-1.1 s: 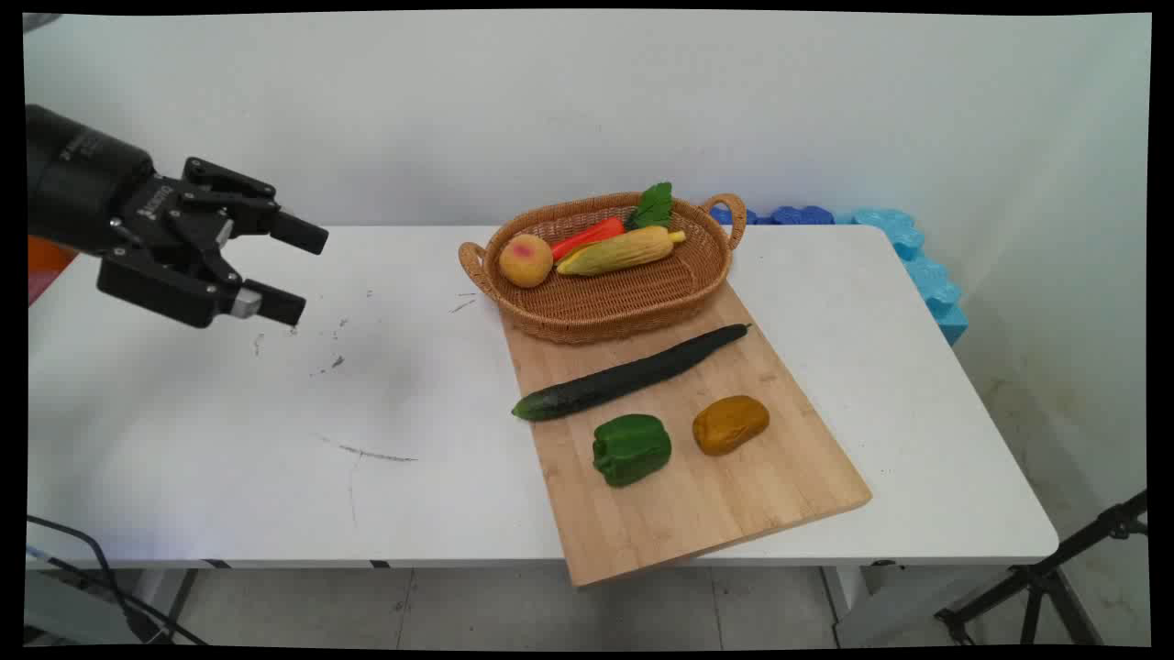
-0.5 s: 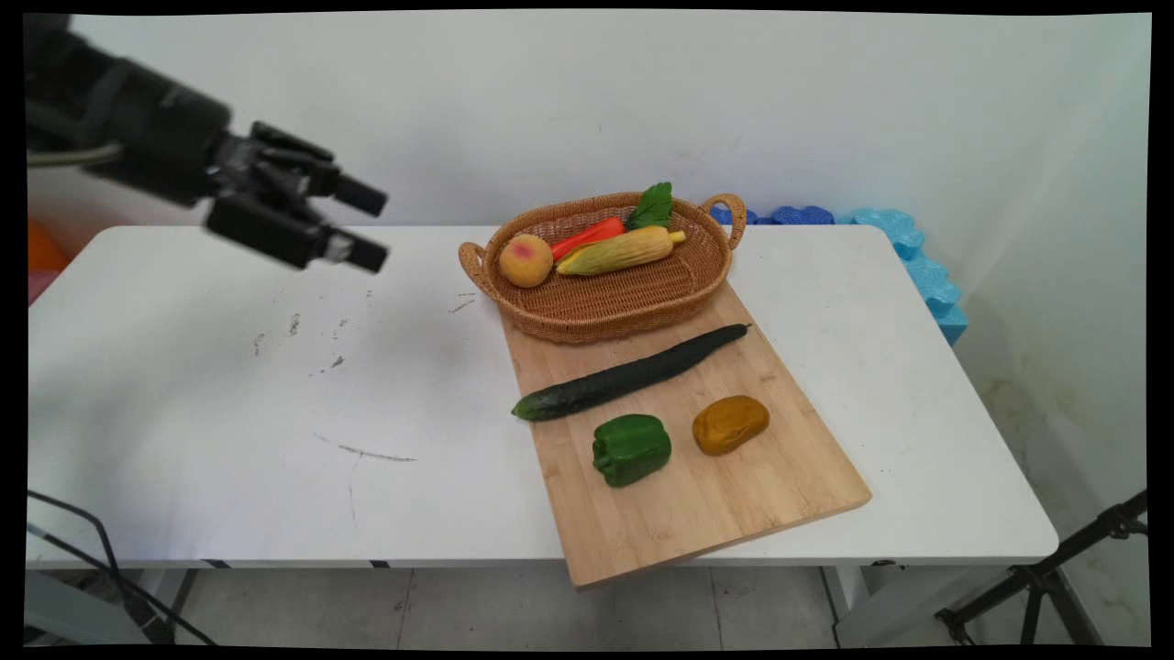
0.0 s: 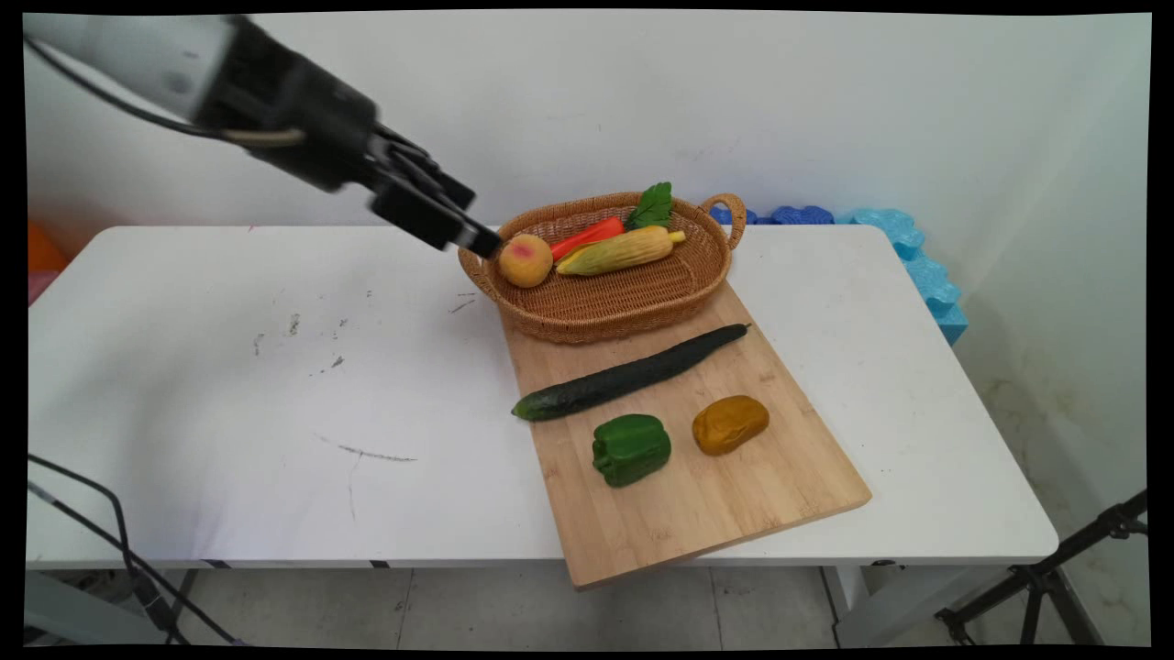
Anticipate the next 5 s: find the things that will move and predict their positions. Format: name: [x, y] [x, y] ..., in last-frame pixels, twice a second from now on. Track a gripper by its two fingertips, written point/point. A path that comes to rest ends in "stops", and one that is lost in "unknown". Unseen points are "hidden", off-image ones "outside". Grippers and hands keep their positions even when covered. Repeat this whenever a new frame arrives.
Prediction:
dark green cucumber: [631, 376] [631, 376] [631, 376] [631, 376] [631, 375] [631, 375] [639, 361] [658, 316] [669, 234] [662, 182] [652, 179]
black robot gripper: [497, 247]/[471, 198] [559, 315]/[537, 277] [586, 362]/[567, 325] [598, 390]/[581, 353] [601, 399]/[586, 366] [599, 397]/[588, 371] [603, 382]/[594, 361] [614, 336]/[605, 317] [621, 253]/[611, 237] [620, 204]/[610, 191] [618, 204]/[607, 193]

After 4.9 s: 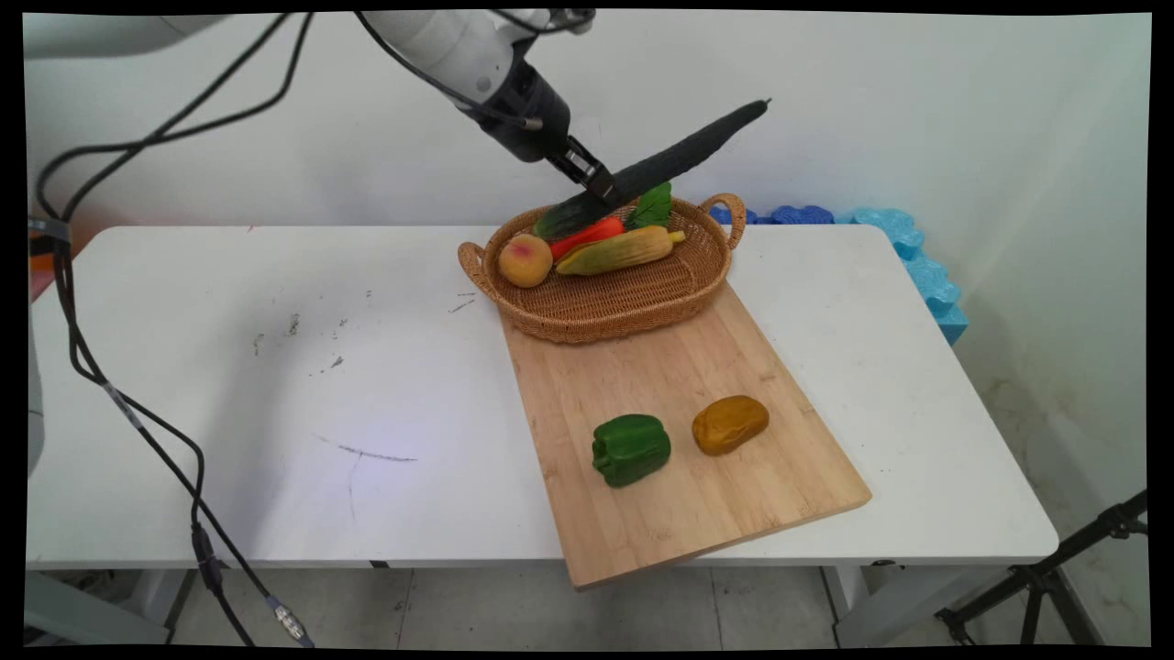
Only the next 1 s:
dark green cucumber: [651, 174] [655, 194] [659, 214]
black robot gripper: [616, 198]/[605, 187] [624, 219]/[612, 208] [632, 239]/[619, 228]

